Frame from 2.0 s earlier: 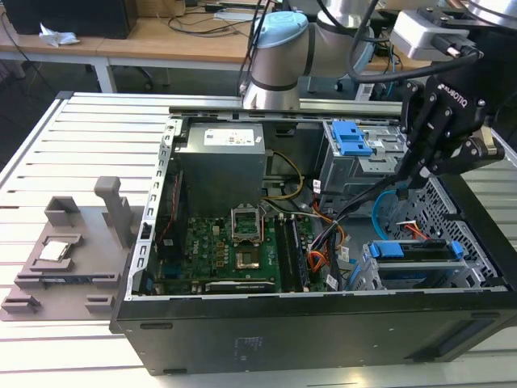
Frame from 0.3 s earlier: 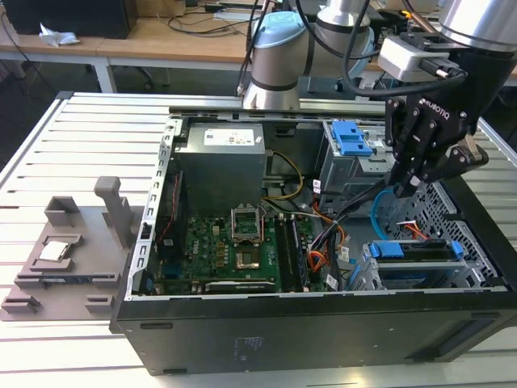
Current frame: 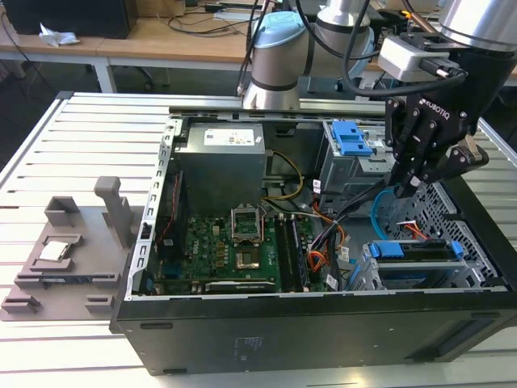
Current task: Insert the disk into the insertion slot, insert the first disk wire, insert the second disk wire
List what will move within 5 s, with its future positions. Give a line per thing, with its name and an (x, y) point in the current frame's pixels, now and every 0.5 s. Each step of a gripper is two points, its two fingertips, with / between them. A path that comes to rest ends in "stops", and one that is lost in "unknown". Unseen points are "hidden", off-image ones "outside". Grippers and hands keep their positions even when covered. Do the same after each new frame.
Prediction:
blue SATA data cable: (376, 213) (376, 211) (376, 212) (376, 215) (377, 217) (378, 218) (380, 219) (382, 218) (384, 217) stops
gripper: (394, 183)/(404, 193) (397, 186)/(400, 190) (398, 188)/(401, 191) (402, 197)/(405, 201) (408, 211)/(412, 215) (409, 215)/(413, 219) (406, 213)/(409, 217) (411, 215)/(414, 220) (418, 215)/(421, 220) (420, 216)/(423, 220) (427, 217)/(430, 221)

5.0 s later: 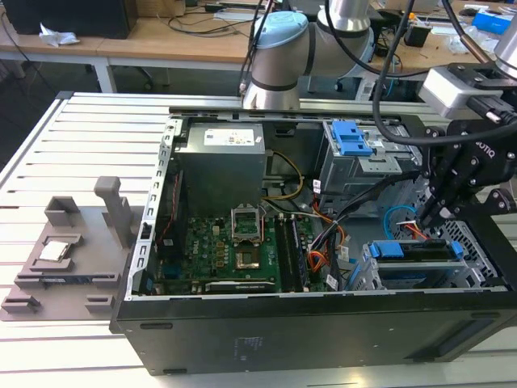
gripper: (427, 217)/(430, 221) (428, 220)/(431, 224) (428, 222)/(430, 226) (426, 225)/(429, 230) (423, 231)/(425, 236) (421, 231)/(423, 236) (421, 235)/(423, 240) (419, 238)/(422, 243) (419, 238)/(421, 244) (420, 232)/(426, 242) (427, 223)/(433, 233)

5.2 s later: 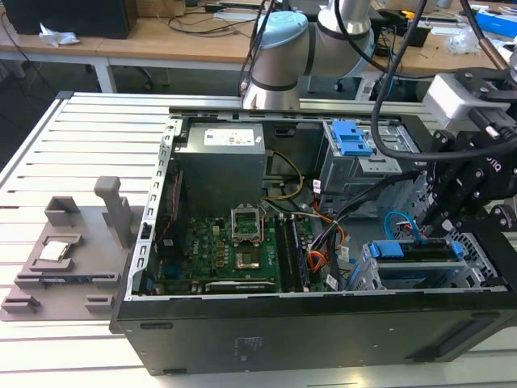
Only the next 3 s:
gripper: (428, 222)/(434, 232) (430, 218)/(436, 228) (434, 213)/(440, 223) (435, 212)/(441, 222) (438, 217)/(438, 217) stops

